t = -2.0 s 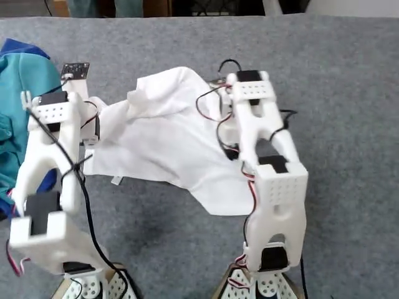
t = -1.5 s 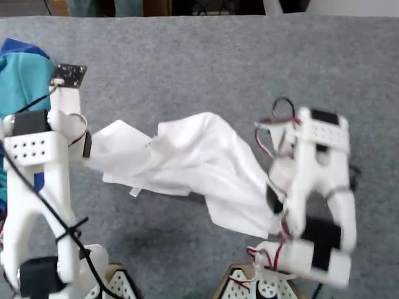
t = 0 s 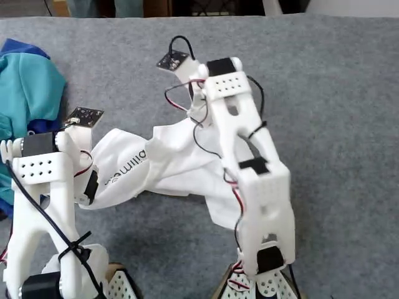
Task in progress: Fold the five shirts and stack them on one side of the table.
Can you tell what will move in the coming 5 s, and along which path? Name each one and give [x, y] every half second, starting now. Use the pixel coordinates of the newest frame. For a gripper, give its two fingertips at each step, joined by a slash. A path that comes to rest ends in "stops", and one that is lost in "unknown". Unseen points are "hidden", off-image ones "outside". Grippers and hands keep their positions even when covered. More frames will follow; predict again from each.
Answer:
white printed T-shirt: [195, 171] [195, 171] [196, 169] [199, 167] [198, 169] [198, 169] [198, 174] [198, 182] [198, 186] stops
right gripper: [201, 131]/[215, 122] [189, 134]/[195, 131] [212, 118]/[216, 116] [235, 104]/[240, 102] [251, 114]/[264, 113] [245, 163]/[259, 161] [253, 194]/[267, 192] [270, 208]/[283, 204] [261, 195]/[273, 190] [234, 164]/[246, 157] [208, 133]/[219, 125]

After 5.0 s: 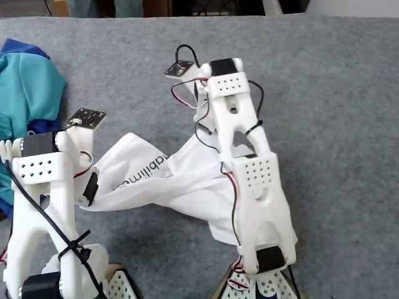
white printed T-shirt: [198, 186] [198, 186] [198, 186] [198, 186] [197, 167] [194, 138] [229, 133] [251, 138] [239, 149] [211, 127] [198, 106]
left gripper: [85, 202]/[81, 201] [85, 202]/[81, 201] [85, 202]/[81, 201] [85, 202]/[81, 201] [74, 149]/[69, 148] [64, 87]/[55, 89] [61, 102]/[50, 104] [62, 129]/[49, 130] [64, 146]/[53, 148] [84, 107]/[76, 109] [98, 74]/[93, 75]
right gripper: [208, 133]/[219, 125] [201, 135]/[214, 126] [203, 139]/[212, 130] [204, 139]/[209, 135] [220, 93]/[225, 90] [260, 46]/[269, 44] [334, 35]/[345, 43] [376, 37]/[391, 48] [362, 47]/[383, 46] [296, 5]/[307, 5] [260, 2]/[267, 2]

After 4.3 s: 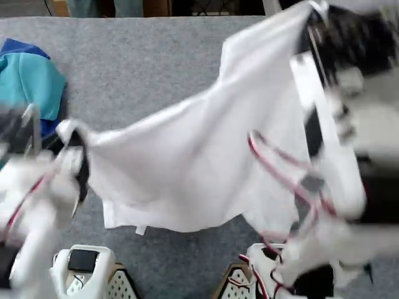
white printed T-shirt: [218, 142] [199, 105] [196, 109] [195, 127] [196, 137] [204, 117] [212, 91] [219, 98] [233, 128] [232, 139] [208, 151]
left gripper: [75, 129]/[65, 131] [97, 73]/[91, 74] [100, 75]/[95, 76] [109, 109]/[104, 110] [111, 132]/[106, 132] [100, 101]/[95, 101] [64, 71]/[55, 74] [31, 80]/[18, 89] [25, 111]/[10, 123] [46, 118]/[34, 126] [86, 116]/[79, 117]
right gripper: [314, 9]/[328, 9] [269, 0]/[277, 0] [245, 6]/[251, 4] [257, 53]/[262, 51] [266, 78]/[271, 76] [289, 33]/[297, 32] [330, 0]/[343, 0] [375, 0]/[384, 0] [398, 4]/[398, 9] [364, 19]/[369, 26] [301, 43]/[311, 43]

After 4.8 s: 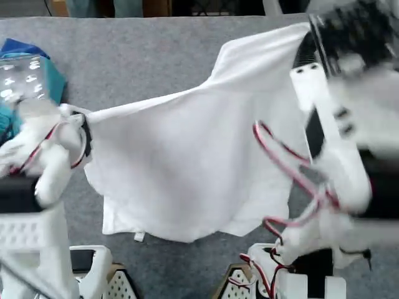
white printed T-shirt: [211, 146] [204, 157] [198, 167] [192, 167] stops
left gripper: [79, 112]/[71, 113] [97, 123]/[90, 124] [115, 134]/[110, 134] [104, 125]/[97, 124] [96, 111]/[81, 113] [92, 116]/[74, 114] [100, 147]/[87, 131] [111, 156]/[96, 138] [111, 159]/[97, 140] [107, 160]/[95, 140] [104, 162]/[94, 140]
right gripper: [312, 31]/[324, 31] [284, 61]/[293, 60] [256, 91]/[263, 89] [251, 101]/[257, 100] stops

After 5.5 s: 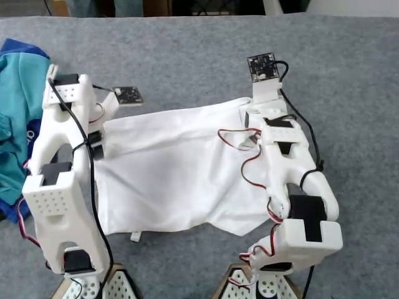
white printed T-shirt: [190, 167] [190, 167] [190, 167] [190, 166] [189, 156] [204, 129] [237, 97] [234, 107] [231, 118] [219, 126] [207, 134]
left gripper: [98, 158]/[89, 138] [99, 158]/[90, 140] [97, 151]/[92, 141] [94, 143]/[91, 139] [84, 123]/[80, 120] [52, 112]/[49, 111] [1, 136]/[0, 138] [6, 132]/[1, 133] [11, 128]/[2, 128] [40, 114]/[32, 115] [69, 101]/[63, 102]
right gripper: [250, 102]/[256, 101] [250, 102]/[256, 101] [250, 102]/[256, 101] [250, 101]/[256, 100] [260, 73]/[267, 72] [310, 26]/[315, 28] [398, 6]/[398, 16] [392, 12]/[397, 24] [384, 17]/[395, 33] [347, 12]/[357, 22] [311, 8]/[319, 10]

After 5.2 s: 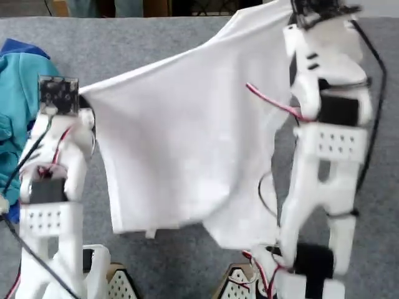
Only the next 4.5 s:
white printed T-shirt: [203, 137] [196, 120] [191, 108] [193, 120] [195, 132] [196, 143] [194, 146] [191, 149] stops
left gripper: [81, 95]/[75, 97] [86, 67]/[80, 67] [90, 51]/[85, 51] [93, 90]/[88, 89] [96, 128]/[91, 126] [98, 161]/[94, 158] [95, 171]/[91, 168] [92, 181]/[88, 178] [84, 181]/[78, 177] [74, 173]/[63, 167]
right gripper: [296, 6]/[304, 6] [276, 3]/[283, 2] [259, 6]/[266, 6] [260, 37]/[265, 36] [260, 69]/[265, 66] [260, 100]/[265, 96] [262, 130]/[267, 127] [264, 161]/[269, 157] [266, 172]/[273, 166] [266, 169]/[278, 161]

